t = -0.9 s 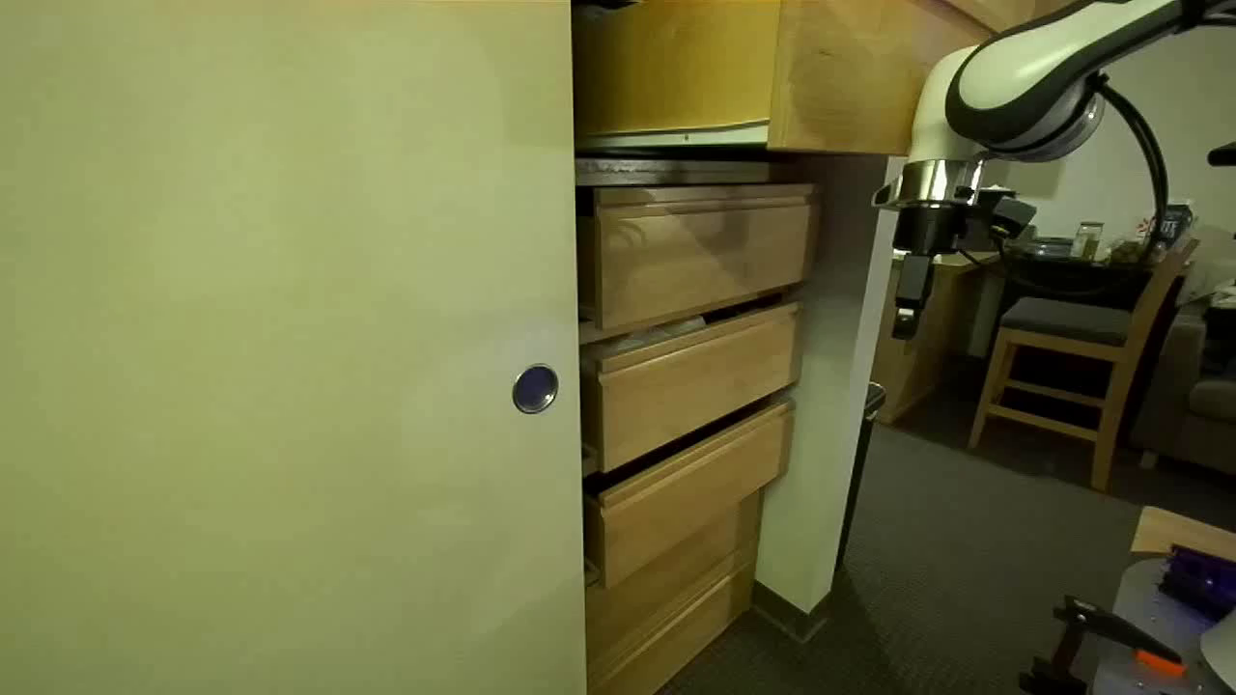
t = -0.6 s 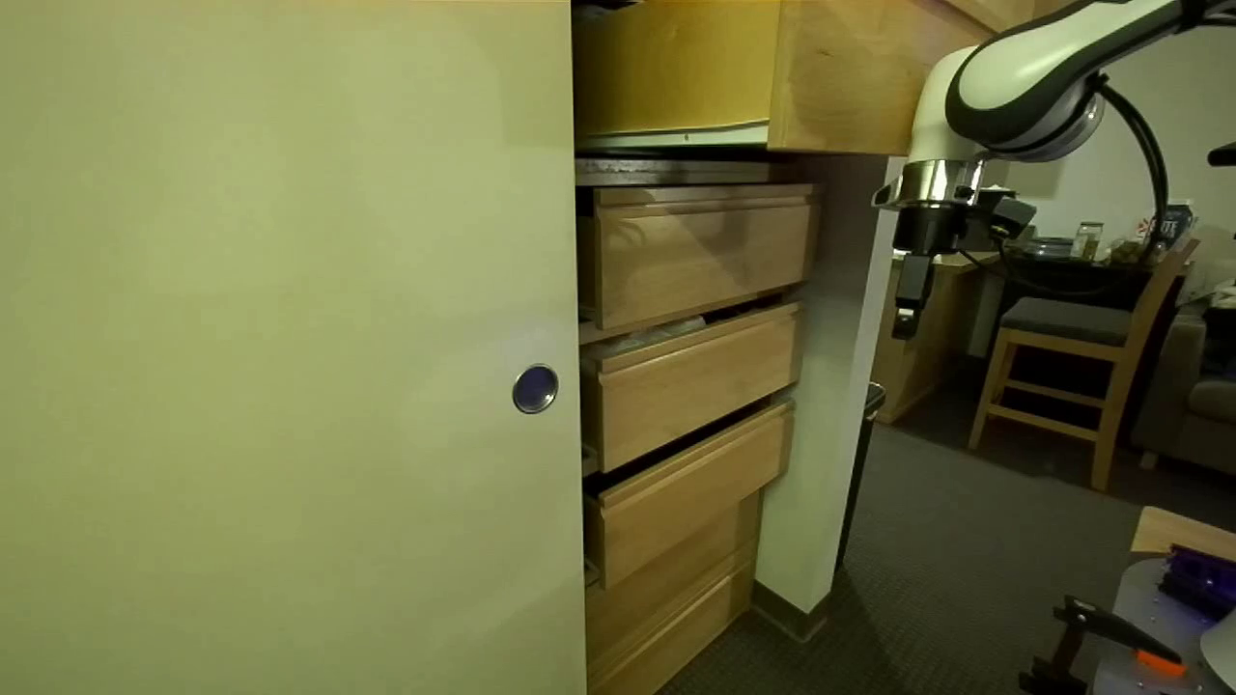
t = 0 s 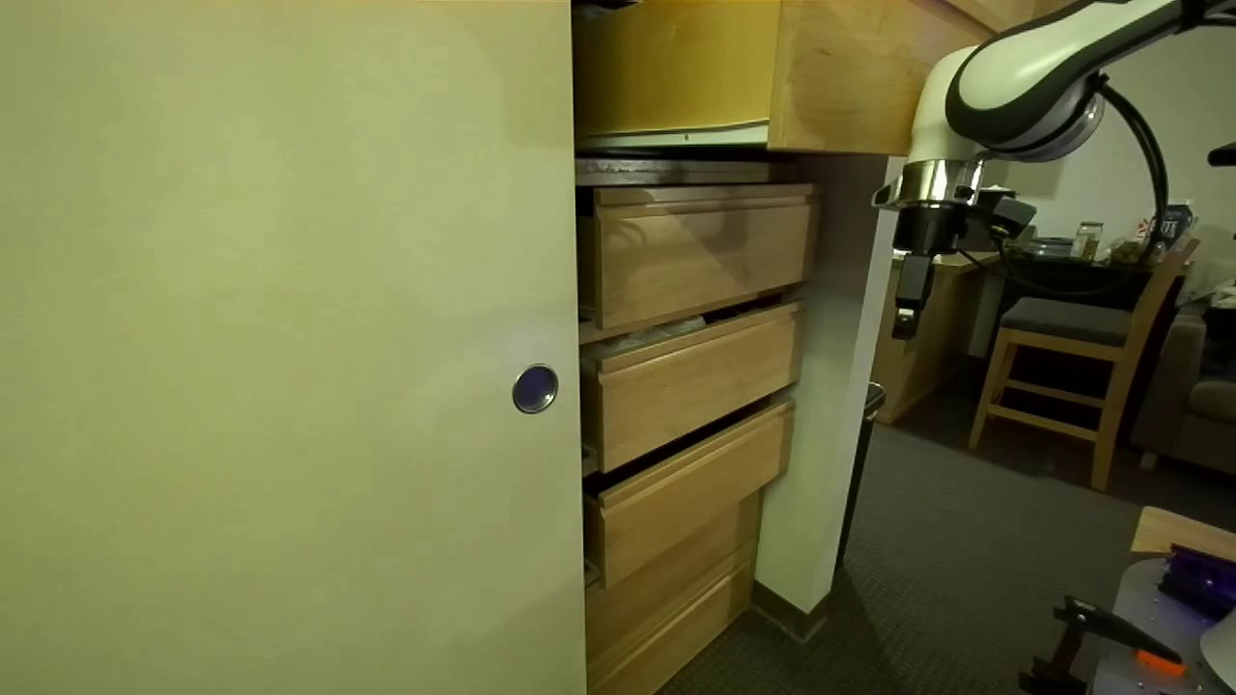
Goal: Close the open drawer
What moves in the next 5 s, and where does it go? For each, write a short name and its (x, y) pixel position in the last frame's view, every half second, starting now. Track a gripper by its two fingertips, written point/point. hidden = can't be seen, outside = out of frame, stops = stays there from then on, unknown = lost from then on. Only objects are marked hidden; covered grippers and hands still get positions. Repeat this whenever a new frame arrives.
light wooden drawer: (780, 73) (780, 73) (780, 73) (780, 73) (780, 73) (780, 73) (780, 73) (780, 73) (774, 73) (753, 75) (733, 77)
gripper: (908, 336)/(901, 339) (934, 353)/(938, 360) (983, 318)/(1011, 330) (995, 259)/(1037, 278) (986, 184)/(1030, 207) (970, 113)/(1006, 136) (952, 99)/(968, 117) (939, 92)/(936, 100) (919, 95)/(912, 99) (876, 93)/(864, 95) (830, 74)/(813, 74)

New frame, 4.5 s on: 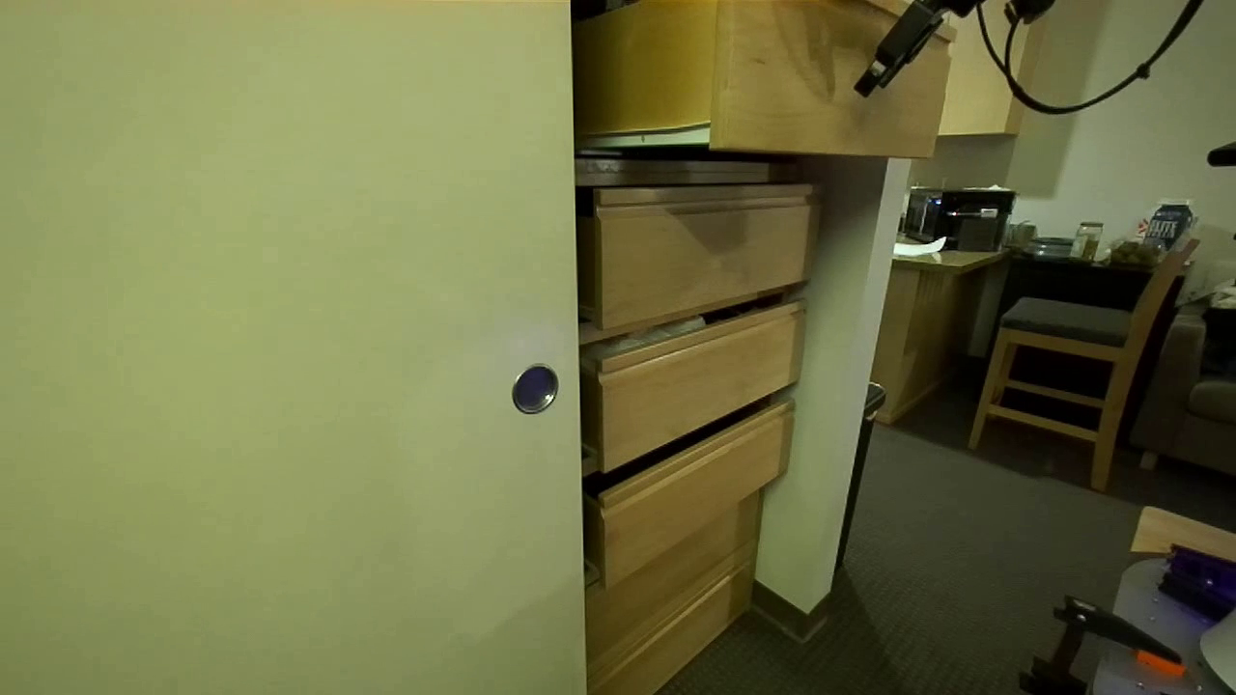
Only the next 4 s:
light wooden drawer: (751, 75) (732, 77) (713, 79) (694, 82) (680, 87) stops
gripper: (873, 92)/(861, 94) (827, 73)/(810, 73) (787, 73)/(766, 73) (760, 77)/(737, 81) (738, 70)/(714, 75) (730, 65)/(707, 67) (759, 61)/(749, 54) (794, 93)/(795, 86) (811, 164)/(819, 162)

